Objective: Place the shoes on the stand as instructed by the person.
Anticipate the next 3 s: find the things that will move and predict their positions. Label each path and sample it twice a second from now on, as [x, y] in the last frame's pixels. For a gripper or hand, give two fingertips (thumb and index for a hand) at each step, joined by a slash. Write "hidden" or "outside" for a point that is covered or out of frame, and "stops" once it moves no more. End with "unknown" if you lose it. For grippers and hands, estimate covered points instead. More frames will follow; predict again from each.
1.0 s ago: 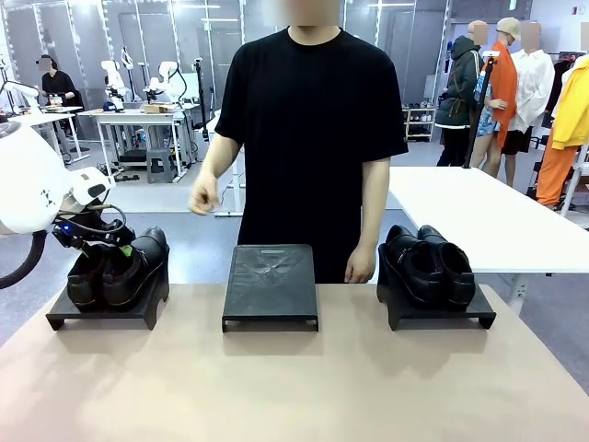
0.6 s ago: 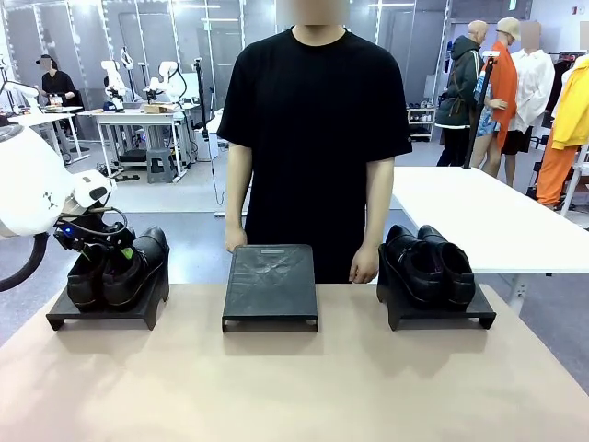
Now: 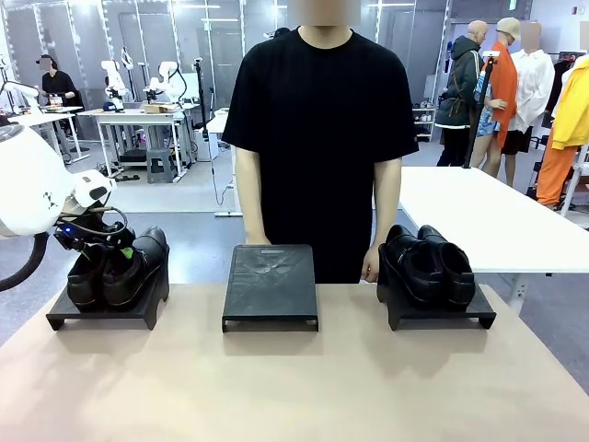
hand on the left: [271, 267]/[264, 275] [233, 273]/[228, 279] [209, 277]/[202, 282] [189, 282]/[181, 286] [198, 282]/[191, 287] [208, 282]/[201, 287] [217, 282]/[211, 287]
hand on the right: [363, 278]/[368, 282] [337, 274]/[343, 277] [310, 274]/[315, 279] [305, 270]/[309, 277] [308, 273]/[313, 280] [312, 277]/[317, 282] [316, 280]/[320, 285]
robot's left gripper: [129, 255]/[94, 255] [122, 248]/[87, 255] [43, 228]/[33, 261] outside outside stops

